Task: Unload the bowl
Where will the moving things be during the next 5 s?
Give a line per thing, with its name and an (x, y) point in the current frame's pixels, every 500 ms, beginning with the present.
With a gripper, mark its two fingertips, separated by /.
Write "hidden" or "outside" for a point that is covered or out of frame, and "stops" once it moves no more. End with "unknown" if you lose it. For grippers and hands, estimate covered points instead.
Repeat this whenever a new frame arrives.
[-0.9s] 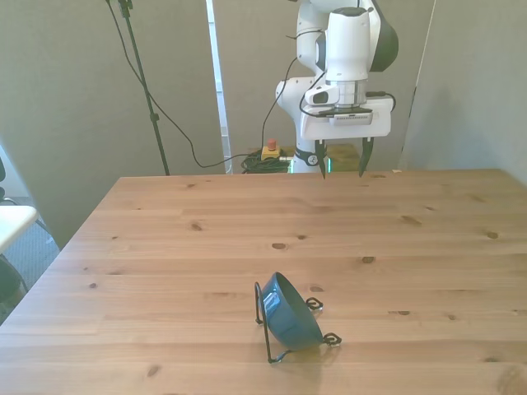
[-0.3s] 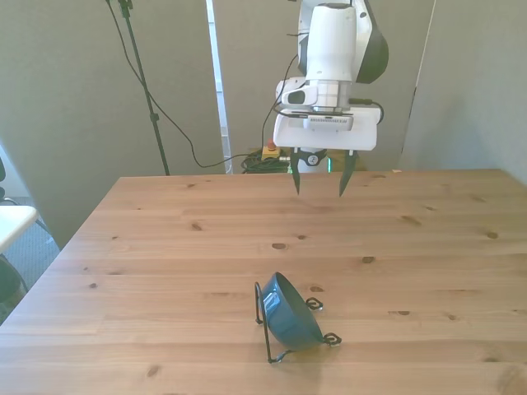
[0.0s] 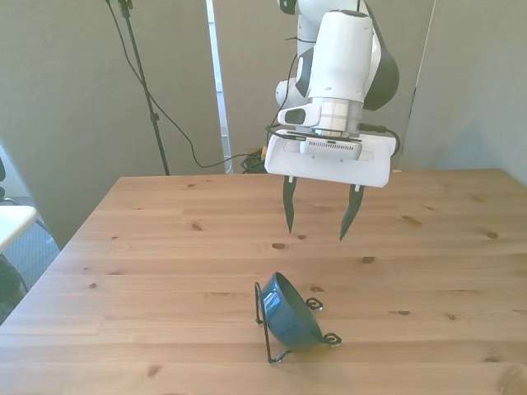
blue bowl: (291, 314) (291, 314) (291, 314) (291, 314) (291, 314) (292, 314) (293, 314) (299, 319) (337, 301) (397, 260) (383, 233)
gripper: (291, 226)/(337, 233) (270, 252)/(319, 267) (254, 270)/(302, 292) (256, 276)/(303, 300) (252, 281)/(298, 307) (262, 282)/(296, 303) (268, 285)/(285, 296) (277, 283)/(278, 284) (305, 271)/(305, 271) (371, 233)/(371, 233) (349, 226)/(349, 226)

